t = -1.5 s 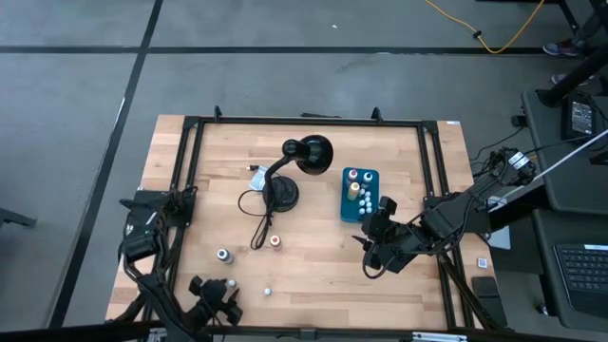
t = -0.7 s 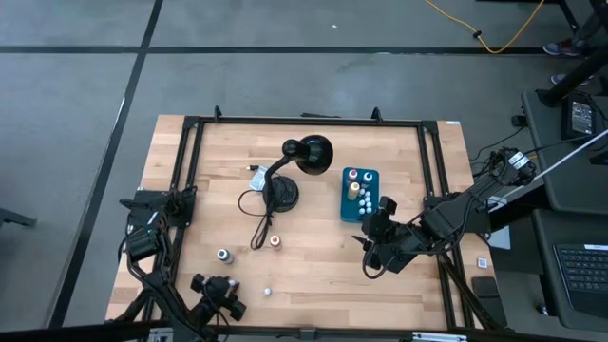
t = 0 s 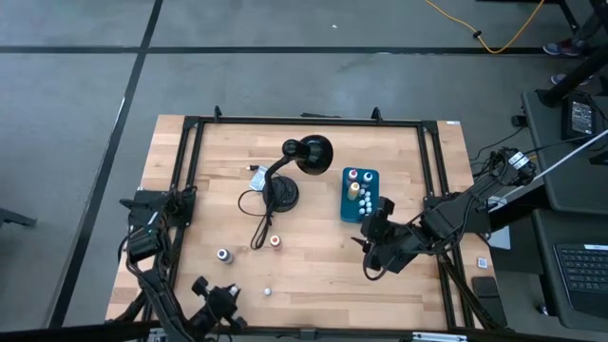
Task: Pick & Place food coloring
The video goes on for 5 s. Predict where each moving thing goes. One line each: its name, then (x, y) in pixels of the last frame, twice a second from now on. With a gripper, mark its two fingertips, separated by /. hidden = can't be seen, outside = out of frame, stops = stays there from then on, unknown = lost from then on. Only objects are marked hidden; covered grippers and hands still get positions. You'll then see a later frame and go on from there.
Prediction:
small white-capped food coloring bottle: (234, 291) hidden hidden hidden hidden hidden hidden hidden (324, 216) (345, 195) (359, 196)
robot's left gripper: (237, 284)/(241, 288) (251, 288)/(253, 293) (275, 255)/(276, 261) (309, 236)/(309, 242) (321, 222)/(321, 228) (322, 220)/(322, 226) (322, 221)/(322, 227) (322, 218)/(322, 227) (293, 195)/(298, 214) (253, 183)/(261, 201) (244, 179)/(251, 198)
robot's right gripper: (352, 237)/(357, 221) (340, 252)/(342, 234) (326, 250)/(326, 231) (316, 237)/(317, 218) (315, 237)/(315, 217) (314, 233)/(315, 216) (315, 229)/(315, 220) (315, 227)/(315, 222) (319, 217)/(320, 212) (347, 193)/(350, 191) (358, 197)/(361, 195)

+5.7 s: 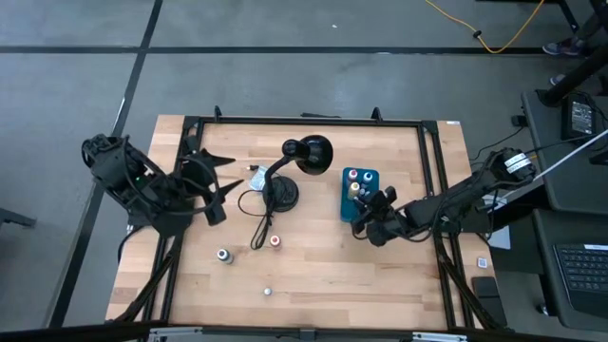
robot's left gripper: (237, 161)/(244, 179) (237, 162)/(244, 181) (237, 162)/(244, 181) (237, 162)/(244, 181) (237, 163)/(244, 182) (237, 163)/(244, 182) (243, 180)/(250, 199) (242, 240)/(251, 256) (242, 276)/(254, 285) (249, 299)/(261, 306) (256, 296)/(266, 305)
robot's right gripper: (353, 199)/(356, 197) (356, 201)/(358, 199) (355, 204)/(357, 202) (354, 207)/(356, 204) (354, 209)/(356, 205) (353, 210)/(357, 204) (344, 209)/(348, 202) (337, 230)/(340, 221) (342, 254)/(342, 244) (347, 265)/(346, 254) (348, 265)/(347, 255)

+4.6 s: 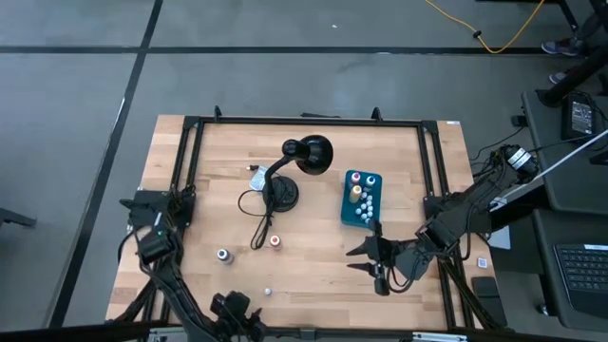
small white-capped food coloring bottle: (268, 292) (268, 292) (268, 292) (268, 292) (271, 294) (283, 306) (310, 305) hidden hidden hidden hidden
robot's left gripper: (250, 301)/(262, 308) (259, 294)/(269, 304) (265, 286)/(276, 295) (266, 287)/(275, 295) (274, 291)/(277, 294) (281, 301)/(284, 305) (312, 307)/(314, 314) (330, 274)/(331, 280) (337, 262)/(338, 268) stops
robot's right gripper: (347, 265)/(347, 255) (348, 265)/(347, 254) (348, 264)/(348, 254) (348, 264)/(348, 254) (348, 264)/(348, 254) (352, 277)/(349, 267) (346, 283)/(342, 264) (338, 284)/(336, 265) (333, 281)/(332, 262) (333, 277)/(333, 259) (334, 271)/(334, 264)

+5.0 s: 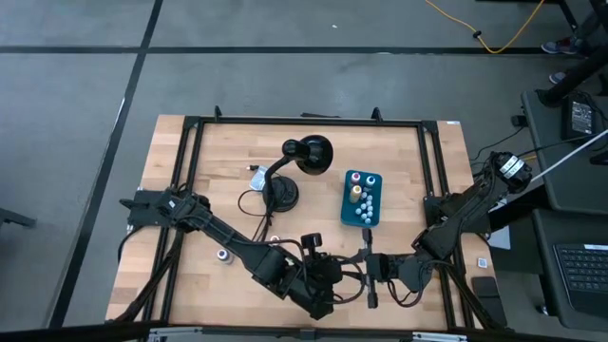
small white-capped food coloring bottle: hidden hidden (346, 241) (356, 218) (364, 207) (364, 202) (364, 197) (363, 196) (360, 199) stops
robot's left gripper: (338, 262)/(340, 268) (337, 258)/(339, 267) (304, 239)/(312, 256) (294, 244)/(304, 263) (291, 250)/(300, 269) stops
robot's right gripper: (334, 271)/(334, 264) (335, 267)/(335, 262) (344, 243)/(345, 239) (353, 218)/(355, 215) (362, 202)/(365, 200) (363, 199)/(366, 196) (362, 197)/(365, 194) (362, 195)/(365, 193) (357, 199)/(360, 196) stops

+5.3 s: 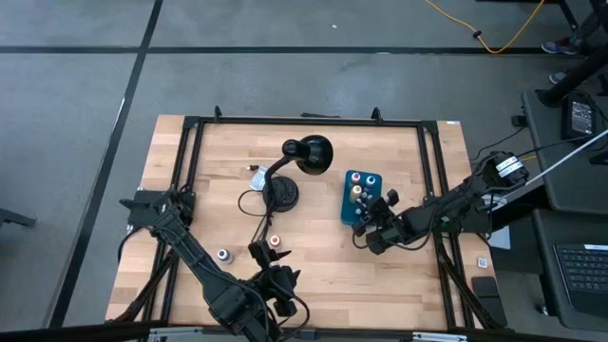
robot's left gripper: (291, 251)/(300, 269) (291, 251)/(299, 269) (291, 252)/(299, 270) (291, 252)/(299, 270) (282, 267)/(291, 286) (262, 293)/(271, 307) (221, 302)/(232, 308) (218, 271)/(227, 274) (224, 275)/(232, 279) (224, 274)/(234, 278) (222, 259)/(238, 263)
robot's right gripper: (356, 201)/(359, 198) (356, 202)/(359, 199) (355, 205)/(360, 200) (352, 204)/(359, 198) (357, 202)/(364, 196) (352, 228)/(358, 219) (355, 239)/(359, 230) stops

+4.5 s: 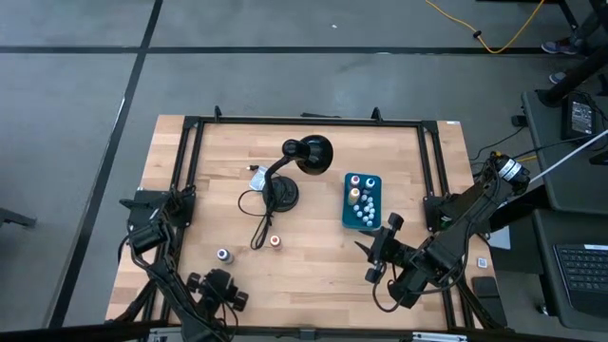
large dark food coloring bottle: (225, 256) (225, 256) (227, 258) (235, 268) (258, 290) (288, 294) (320, 275) (336, 261) (343, 243) (351, 225) (355, 215)
robot's left gripper: (224, 274)/(234, 278) (222, 259)/(238, 263) (226, 251)/(238, 255) (234, 260)/(241, 264) (261, 290)/(266, 298) (289, 286)/(293, 296) (328, 269)/(330, 279) (333, 265)/(335, 275) (320, 252)/(325, 268) (291, 244)/(301, 264) (288, 250)/(300, 271)
robot's right gripper: (355, 241)/(359, 231) (355, 241)/(359, 231) (355, 241)/(359, 231) (354, 243)/(358, 233) (339, 285)/(338, 271) (328, 287)/(327, 262) (325, 286)/(324, 261) (325, 283)/(324, 264) (330, 272)/(331, 260) (348, 233)/(353, 225) (352, 208)/(358, 201)

